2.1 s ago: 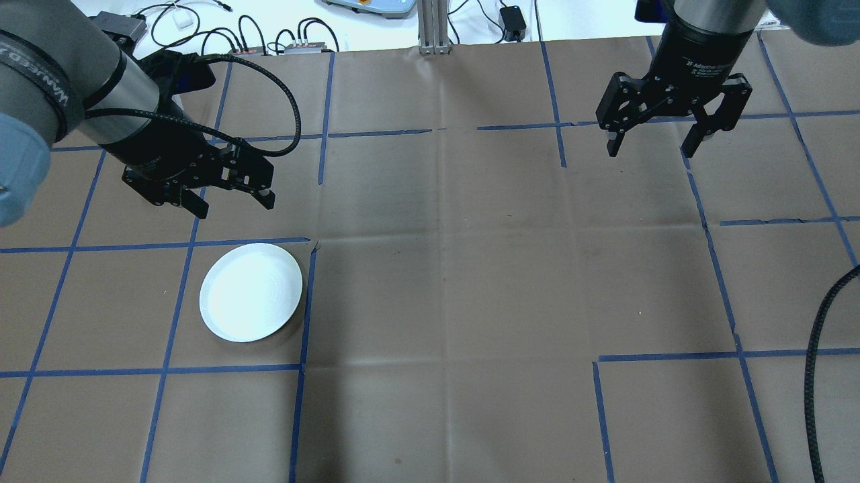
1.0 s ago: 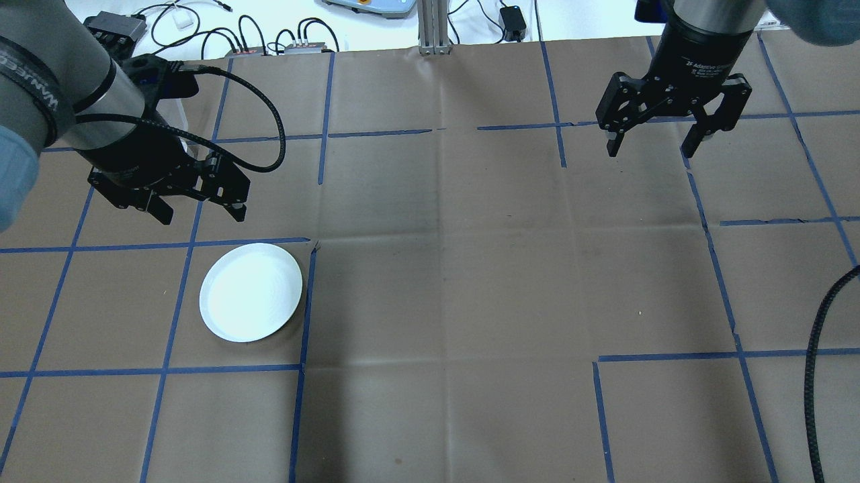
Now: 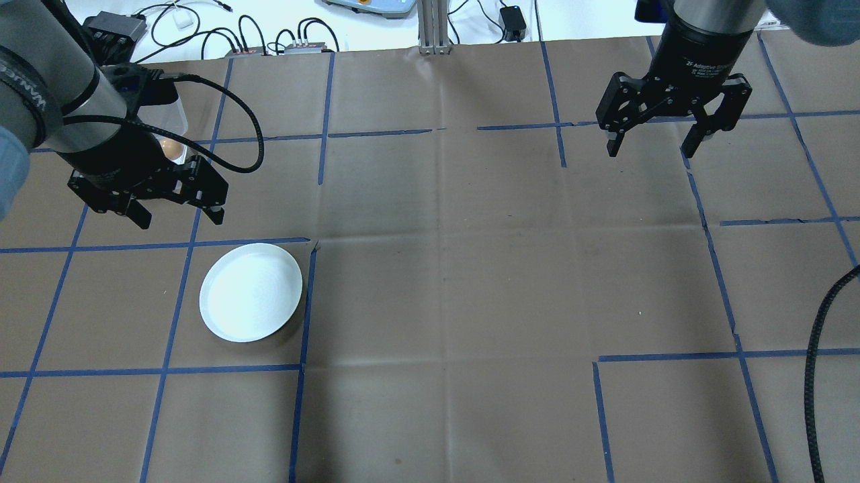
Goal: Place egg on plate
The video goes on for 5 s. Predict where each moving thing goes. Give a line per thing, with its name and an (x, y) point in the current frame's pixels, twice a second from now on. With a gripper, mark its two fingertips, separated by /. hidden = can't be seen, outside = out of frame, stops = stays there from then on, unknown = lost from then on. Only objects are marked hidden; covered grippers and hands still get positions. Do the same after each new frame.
robot's left gripper: (151, 222)/(218, 219) (118, 190)/(179, 187) (114, 164)/(166, 163) (112, 160)/(158, 159) (109, 164)/(152, 163) (120, 158)/(160, 157) (122, 164)/(159, 163) (124, 169)/(160, 167) (136, 172)/(154, 171) (144, 170)/(144, 170) (132, 156)/(132, 156)

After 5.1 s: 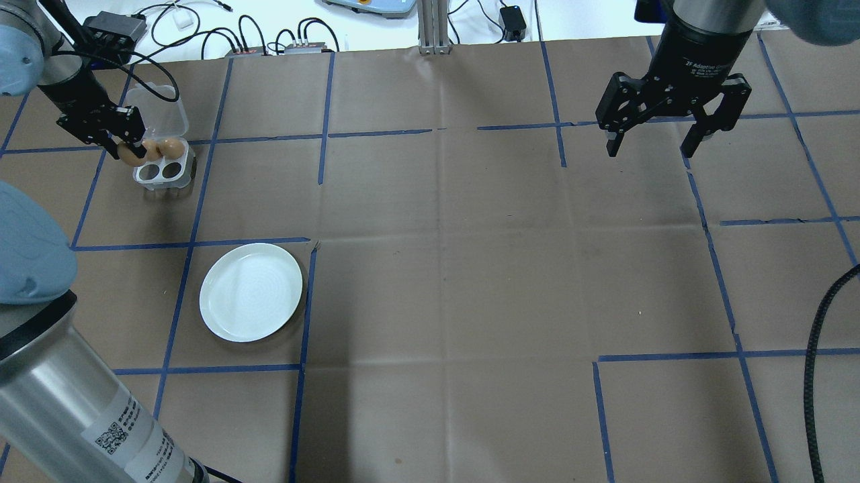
brown egg: (130, 154) (186, 178) (221, 235) (242, 263) (252, 262) (261, 257) stops
robot's left gripper: (135, 155)/(135, 155) (185, 178)/(185, 178) (223, 248)/(230, 245) (210, 265)/(252, 250) (193, 248)/(236, 234) (147, 195)/(189, 192) (125, 151)/(153, 167) (126, 122)/(139, 151) (134, 109)/(139, 143) (147, 118)/(147, 151) (146, 131)/(146, 158)

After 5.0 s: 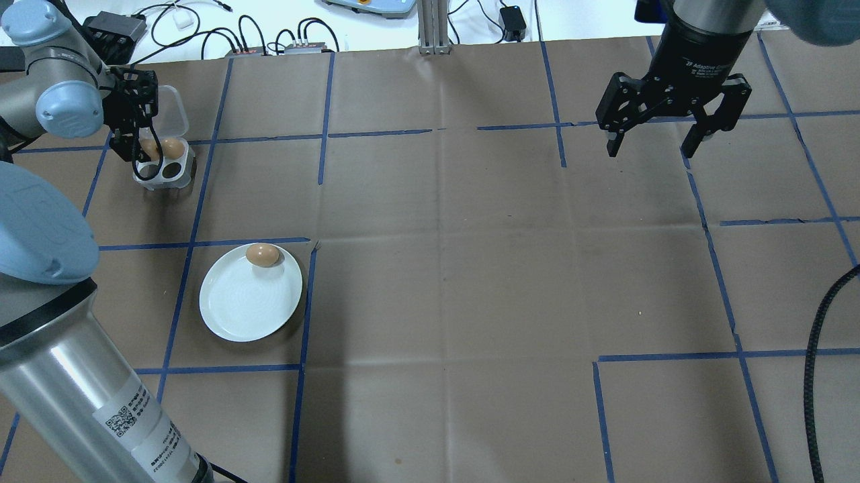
brown egg: (149, 149) (149, 149) (149, 149) (149, 149) (149, 149) (149, 148) (145, 144) (146, 157) (171, 204) (205, 246) (235, 272)
robot's left gripper: (146, 131)/(146, 158) (146, 131)/(146, 158) (148, 132)/(148, 160) (154, 131)/(154, 158) (152, 131)/(153, 158) (153, 142)/(153, 149) (149, 142)/(149, 142) (144, 154)/(144, 154) (165, 206)/(165, 206) (208, 240)/(213, 247) (214, 245)/(236, 277)

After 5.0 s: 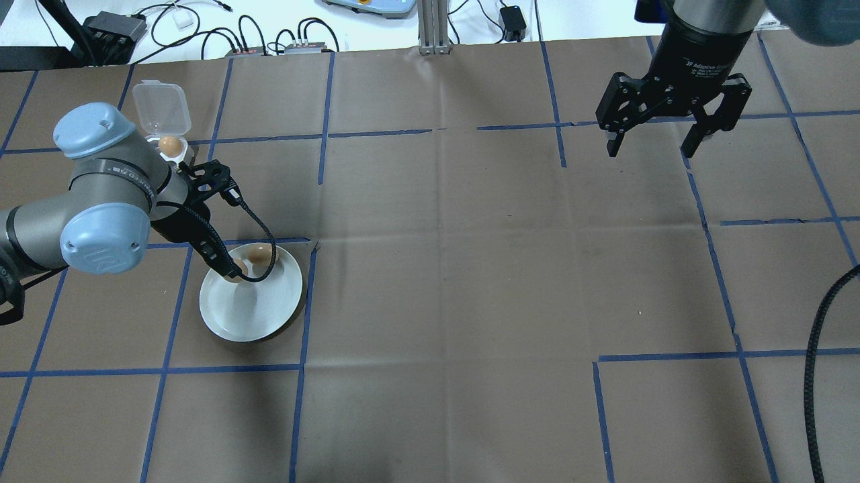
brown egg: (236, 271) (218, 290) stops
robot's left gripper: (214, 245)/(236, 276) (203, 231)/(225, 263) (170, 180)/(194, 210) (154, 148)/(183, 170) (149, 139)/(187, 149) (142, 141)/(181, 148) (145, 139)/(181, 145) (154, 143)/(183, 148) (167, 146)/(175, 148) (169, 145)/(169, 145) (160, 149)/(160, 149)

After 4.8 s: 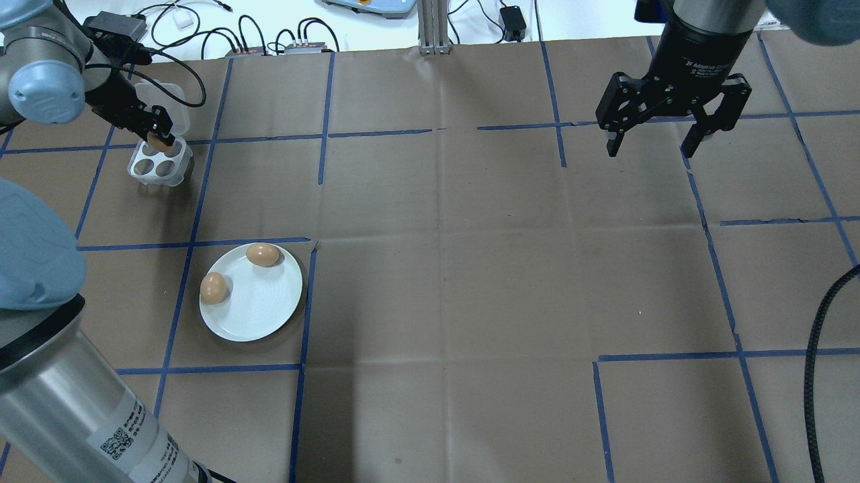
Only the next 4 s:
brown egg: (160, 141) (164, 184) (195, 251) (241, 280) (245, 278) stops
robot's left gripper: (162, 142)/(162, 142) (165, 187)/(165, 188) (194, 250)/(199, 251) (206, 270)/(248, 273) (217, 269)/(259, 275) (216, 256)/(262, 268) (193, 264)/(246, 279) (157, 280)/(223, 286) (145, 272)/(221, 271)

